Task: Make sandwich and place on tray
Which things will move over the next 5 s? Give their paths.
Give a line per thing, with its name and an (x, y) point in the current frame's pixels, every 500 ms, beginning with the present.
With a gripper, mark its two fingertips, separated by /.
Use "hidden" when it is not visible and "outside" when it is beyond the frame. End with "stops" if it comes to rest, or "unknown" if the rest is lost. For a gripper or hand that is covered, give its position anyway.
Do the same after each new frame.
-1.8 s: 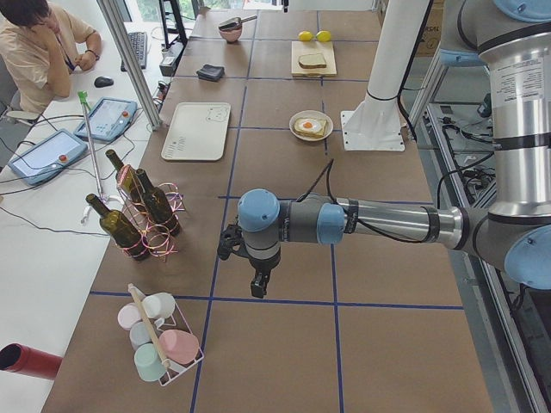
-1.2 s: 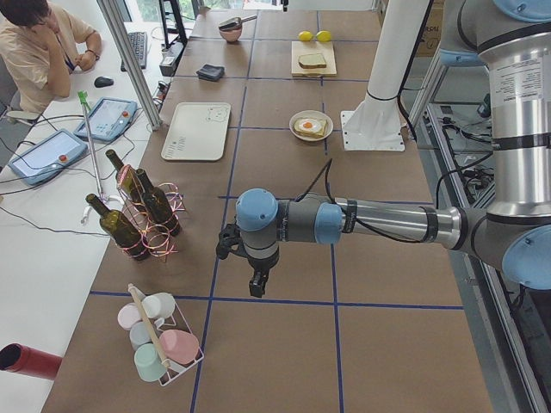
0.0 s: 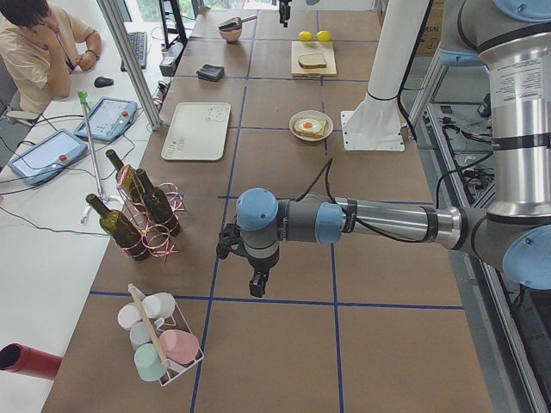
plain bread slice: (313, 61) (313, 61) (313, 61) (313, 61) (313, 61) (313, 61) (313, 61) (313, 62) (312, 63) (306, 78) (301, 93)
robot's right gripper: (285, 30)/(282, 26) (298, 46)/(295, 42) (303, 53)/(300, 50) (305, 57)/(303, 54) (305, 58)/(304, 55) (307, 59)/(305, 57) (306, 58)/(306, 58) (307, 58)/(307, 58) (306, 57)/(306, 57) (297, 68)/(297, 68) (298, 91)/(298, 91)

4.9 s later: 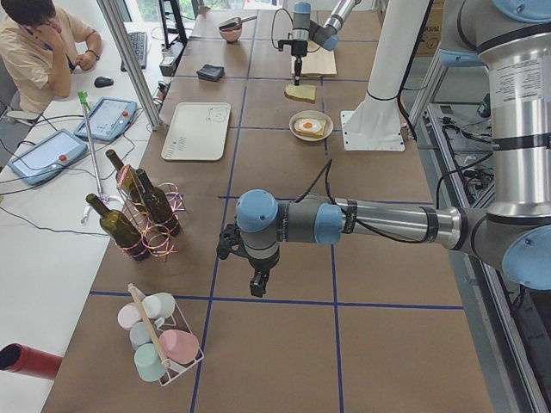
plain bread slice: (300, 92) (305, 103) (310, 114) (313, 120) stops
robot's left gripper: (262, 291)/(272, 262) (262, 293)/(272, 264) (262, 293)/(272, 264) (262, 293)/(272, 264) (261, 292)/(271, 263) (246, 280)/(259, 252) (214, 260)/(231, 234) (223, 221)/(240, 200) (258, 181)/(268, 161) (293, 157)/(297, 138) (302, 148)/(303, 133)
robot's right gripper: (297, 88)/(297, 88) (307, 110)/(307, 110) (311, 116)/(311, 116) (305, 111)/(305, 110) (291, 98)/(292, 94) (274, 75)/(273, 70) (271, 43)/(267, 37) (281, 14)/(277, 8) (286, 8)/(284, 1) stops

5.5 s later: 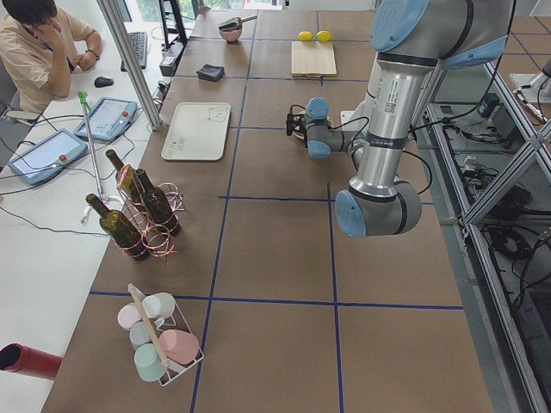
plain bread slice: (313, 120) (313, 120) (311, 119) (299, 117) (282, 114) (249, 114) (216, 113) (197, 113) (200, 115) stops
round white plate: (311, 127) (311, 127) (310, 126) (297, 123) (281, 120) (248, 120) (215, 119) (196, 120) (199, 122) (201, 125) (201, 126)
bread slice with fried egg: (311, 127) (311, 127) (310, 127) (297, 124) (281, 121) (248, 121) (215, 120) (196, 121) (199, 123) (201, 126) (201, 127)
robot's left gripper: (305, 146)/(306, 136) (309, 145)/(309, 137) (309, 141)/(309, 140) (308, 138)/(308, 137) (281, 134)/(281, 133) (241, 134)/(241, 133) (208, 130)/(208, 129) (197, 134)/(197, 134) (200, 138)/(201, 131) (198, 137)/(202, 120) (209, 144)/(217, 127)

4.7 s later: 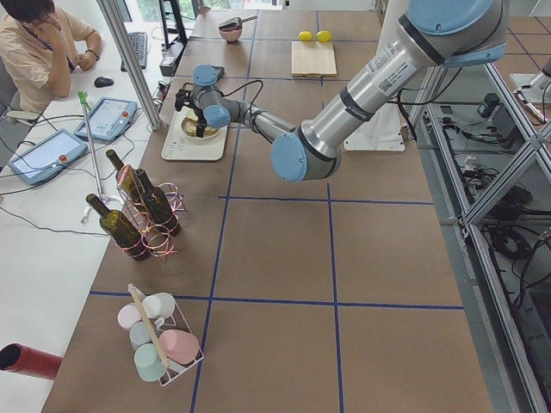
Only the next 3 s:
robot's left gripper: (201, 137)/(206, 120) (214, 152)/(224, 135) (222, 212)/(237, 193) (245, 274)/(256, 246) (265, 290)/(271, 259) (269, 298)/(274, 267) (270, 298)/(274, 266)

